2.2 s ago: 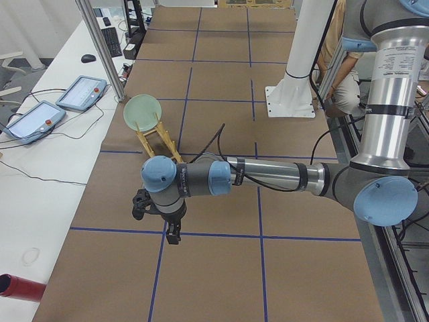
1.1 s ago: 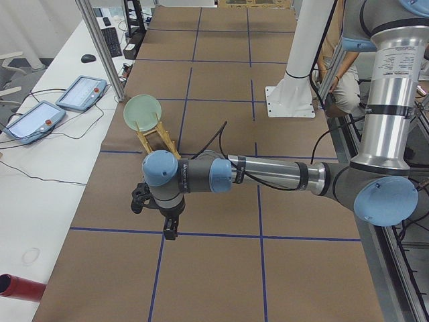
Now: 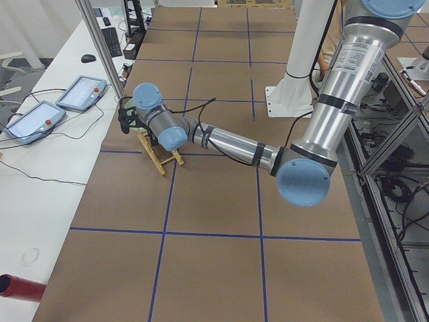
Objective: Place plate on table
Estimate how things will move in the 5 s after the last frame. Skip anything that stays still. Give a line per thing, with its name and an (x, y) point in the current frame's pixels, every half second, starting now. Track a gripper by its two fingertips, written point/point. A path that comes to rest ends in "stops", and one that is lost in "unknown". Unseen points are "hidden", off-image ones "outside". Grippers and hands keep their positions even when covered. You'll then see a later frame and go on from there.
pale green plate: (142, 113) (142, 113) (142, 113) (142, 113) (142, 113) (142, 113) (144, 105) (146, 92) (159, 89) (187, 101) (216, 113)
black robot gripper: (153, 146)/(156, 143) (150, 129)/(152, 127) (146, 120)/(149, 118) (143, 115)/(146, 113) (139, 110)/(143, 107) (138, 108)/(141, 106) (142, 99)/(144, 97) (147, 83)/(149, 82) (160, 78)/(162, 77) (184, 91)/(186, 89) (207, 103)/(209, 101)

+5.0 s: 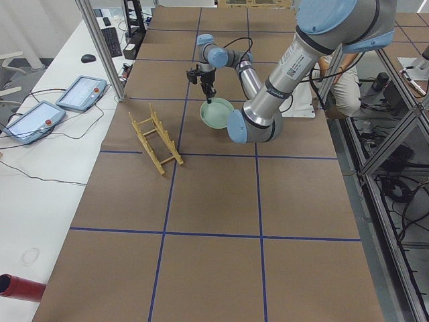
pale green plate: (217, 113) (217, 117) (218, 121) stops
black robot gripper: (208, 103)/(210, 102) (210, 106)/(212, 104) (211, 108)/(213, 105) (206, 113)/(208, 110) (184, 125)/(186, 122) (162, 137)/(164, 134) (156, 179)/(158, 176) (162, 217)/(164, 214) (168, 226)/(170, 222) (175, 235)/(176, 231) (182, 239)/(183, 236)

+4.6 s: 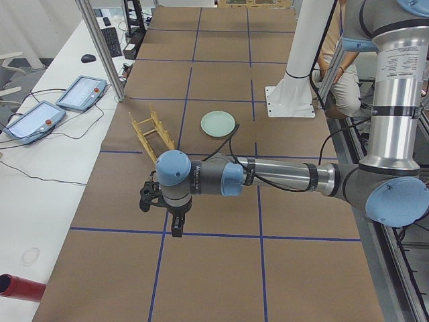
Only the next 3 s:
black robot gripper: (176, 237)/(178, 233) (184, 240)/(185, 237) (190, 243)/(191, 240) stops

